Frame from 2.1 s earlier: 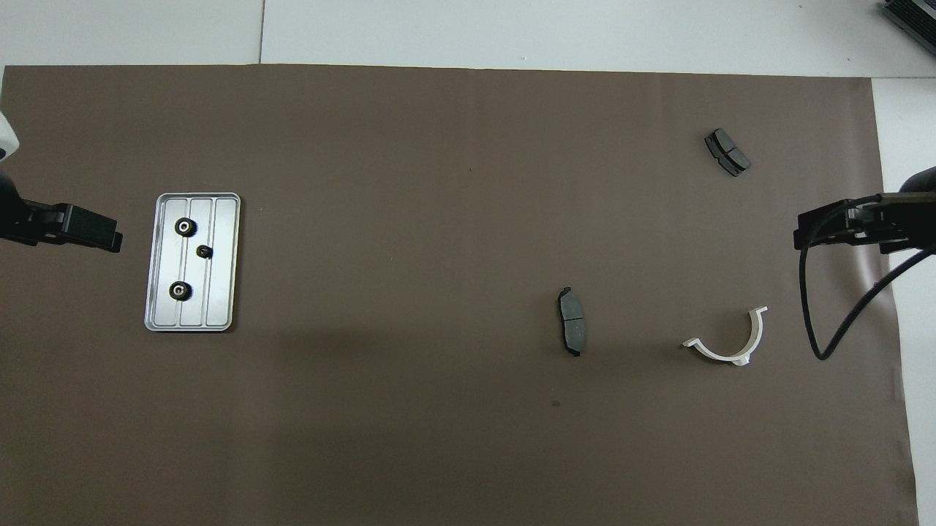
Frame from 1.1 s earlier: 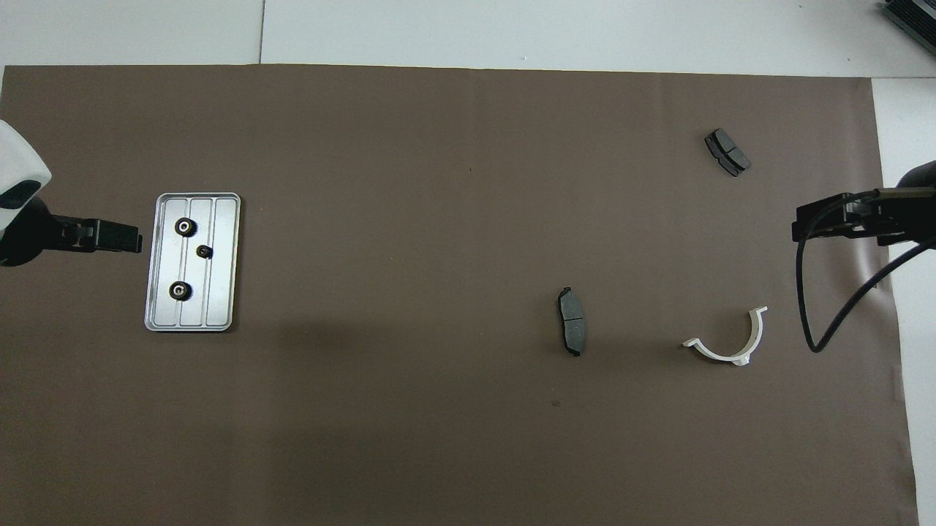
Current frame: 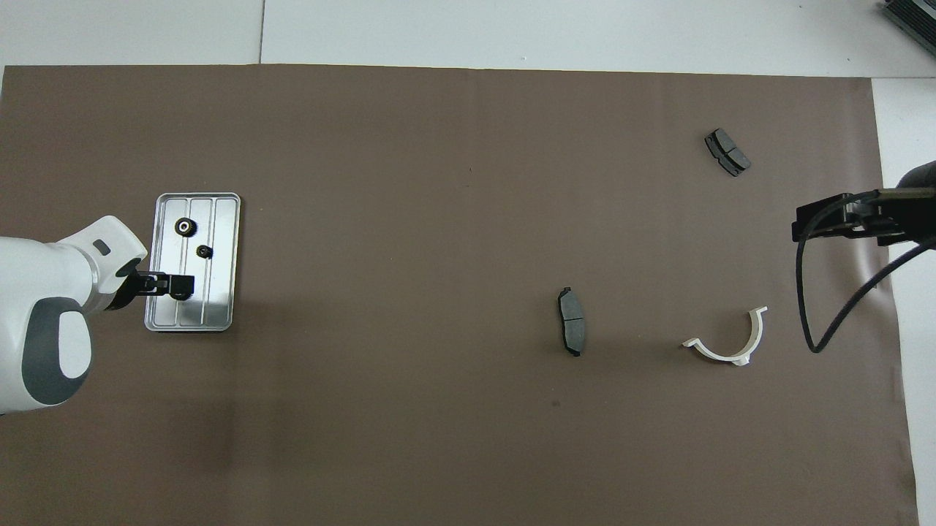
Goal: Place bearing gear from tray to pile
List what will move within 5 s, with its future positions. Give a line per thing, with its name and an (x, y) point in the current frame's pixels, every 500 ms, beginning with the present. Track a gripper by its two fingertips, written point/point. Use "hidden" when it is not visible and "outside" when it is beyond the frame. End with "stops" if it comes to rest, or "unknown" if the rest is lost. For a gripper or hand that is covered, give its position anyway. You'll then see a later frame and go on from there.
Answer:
black bearing gear: (180, 291) (180, 291) (180, 291) (180, 284) (211, 257) (330, 235) (436, 219) hidden hidden (456, 205) (456, 205)
robot's left gripper: (186, 281)/(130, 281) (197, 286)/(145, 285) (200, 287)/(160, 287) (187, 282)/(167, 282) (209, 247)/(189, 244) (328, 226)/(307, 224) (438, 215)/(418, 215) (462, 202)/(443, 203) (472, 191)/(445, 193) (450, 167)/(397, 174) (334, 190)/(278, 191)
robot's right gripper: (881, 235)/(801, 231) (879, 237)/(799, 233) (876, 230)/(796, 226) (874, 229)/(795, 226) (874, 233)/(794, 229) (875, 234)/(796, 231) (871, 240)/(791, 236) (768, 217)/(697, 218) (691, 192)/(630, 192) (644, 181)/(587, 179) (533, 191)/(481, 191)

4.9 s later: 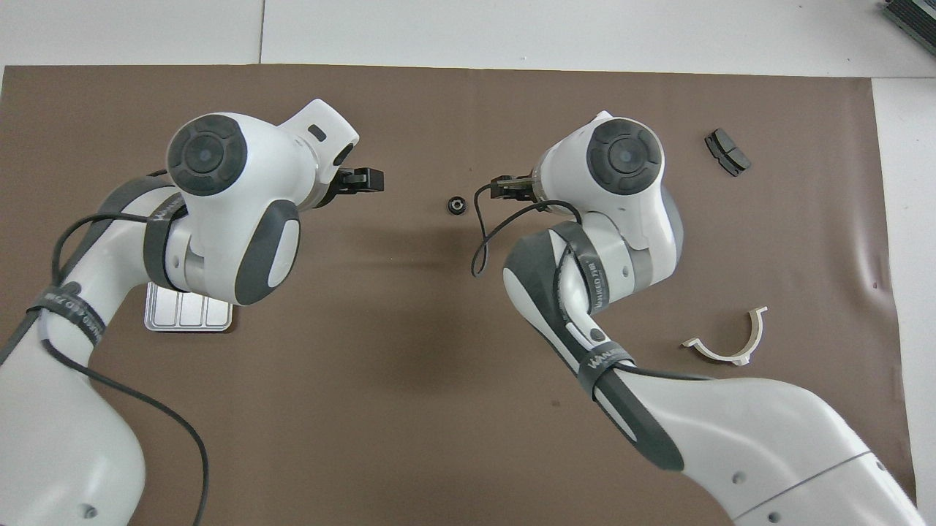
black bearing gear: (456, 205) hidden hidden hidden hidden hidden hidden hidden (711, 241) (711, 241) hidden
black bearing gear: hidden (186, 226) (186, 226) (186, 226) (186, 226) (186, 226) (185, 224) (193, 208) (313, 195) (420, 192) hidden
robot's left gripper: (366, 183)/(311, 185) (238, 191)/(181, 189) (198, 193)/(143, 192) (194, 207)/(143, 208) (199, 220)/(162, 221) (197, 220)/(163, 222) (191, 222)/(172, 222) (202, 203)/(183, 203) (317, 188)/(297, 189) (418, 188)/(399, 190) (452, 179)/(433, 180)
robot's right gripper: (561, 192)/(507, 191) (489, 186)/(439, 191) (490, 189)/(443, 196) (472, 201)/(439, 207) (466, 202)/(448, 206) (506, 188)/(488, 190) (677, 201)/(656, 204) (733, 231)/(714, 234) (732, 236)/(701, 240) (744, 200)/(691, 208) (688, 180)/(632, 182)

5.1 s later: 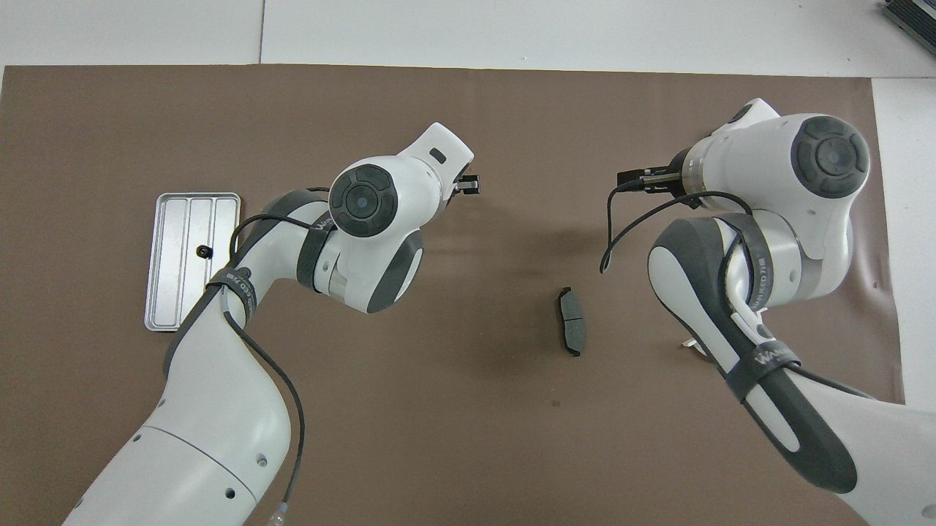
robot's left gripper: (458, 180)/(439, 182) (474, 190)/(444, 191) (460, 179)/(410, 184) (351, 204)/(298, 205) (239, 218)/(183, 218) (218, 233)/(164, 233) (216, 231)/(164, 231) (211, 231)/(159, 232) stops
robot's right gripper: (684, 179)/(629, 182) (686, 178)/(631, 181) (637, 179)/(583, 179) (540, 186)/(489, 185) (507, 181)/(456, 180) (500, 171)/(451, 170) (484, 179)/(435, 183) (468, 193)/(433, 198) (468, 201)/(443, 205) (466, 200)/(448, 202) (584, 177)/(564, 179)

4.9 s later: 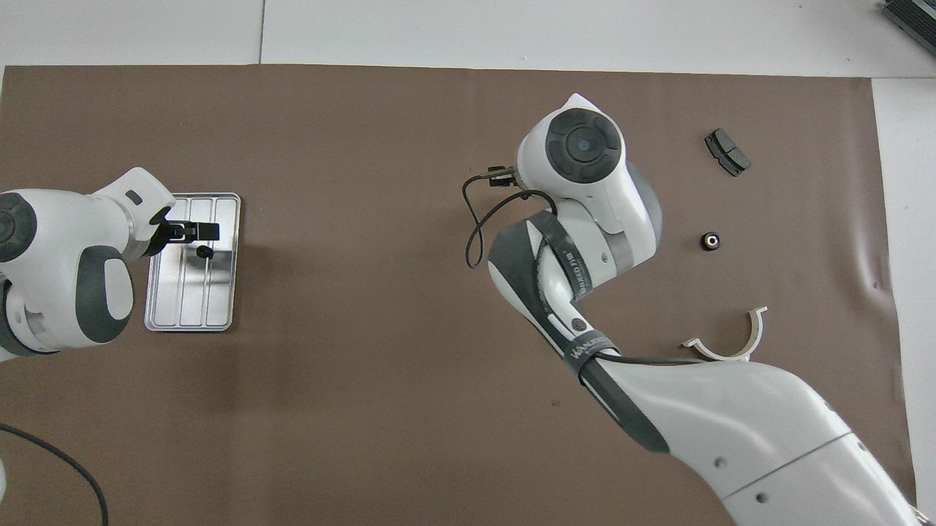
small black bearing gear: (205, 251) (205, 251) (204, 250) (200, 242) (244, 226) (349, 210) (418, 193) (421, 175) hidden (412, 175) (412, 175)
robot's left gripper: (210, 229)/(158, 230) (210, 227)/(159, 228) (214, 245)/(182, 245) (205, 253)/(193, 253) (224, 219)/(211, 218) (354, 207)/(341, 207) (415, 186)/(402, 187) (415, 169)/(403, 170) (431, 167)/(398, 171) (380, 174)/(326, 176) (245, 217)/(184, 209)
robot's right gripper: (545, 174)/(525, 176) (652, 242)/(633, 245) (676, 273)/(657, 276) (702, 246)/(648, 249) (712, 226)/(656, 229) (766, 208)/(698, 208) (773, 200)/(703, 199) (704, 176)/(644, 177) (631, 173)/(577, 175) (552, 160)/(500, 161) (455, 171)/(405, 181)

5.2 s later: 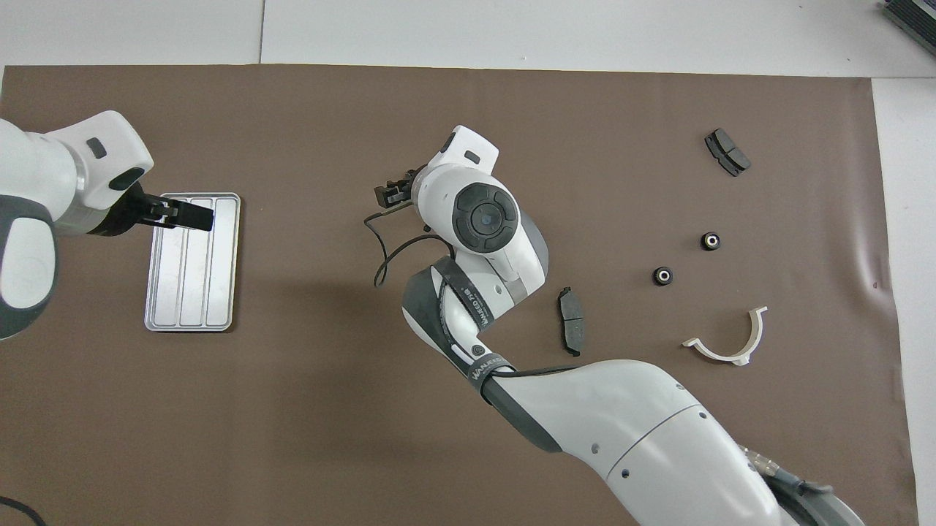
small black bearing gear: (412, 175) hidden hidden hidden hidden hidden hidden (658, 198) stops
robot's left gripper: (205, 220)/(142, 212) (128, 214)/(54, 206) (115, 224)/(39, 215) (111, 232)/(33, 223) (106, 241)/(27, 231) (104, 241)/(25, 232) (94, 241)/(15, 233) stops
robot's right gripper: (444, 171)/(394, 185) (430, 167)/(398, 179) (420, 171)/(397, 181) (415, 171)/(404, 176) (442, 134)/(429, 138) (605, 130)/(591, 132) (679, 181)/(666, 182) (669, 194)/(657, 194) (696, 178)/(650, 180) (806, 186)/(744, 182) (869, 241)/(802, 229)

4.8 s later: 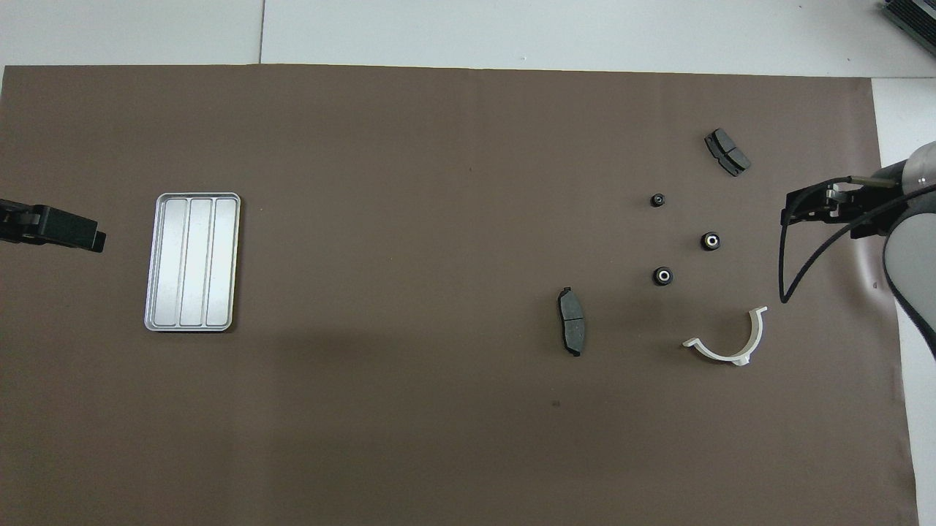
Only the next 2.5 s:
robot's right gripper: (854, 228)/(788, 216) (908, 237)/(836, 230) outside/(869, 222) (927, 233)/(845, 228) (926, 235)/(844, 228) (914, 240)/(832, 232)

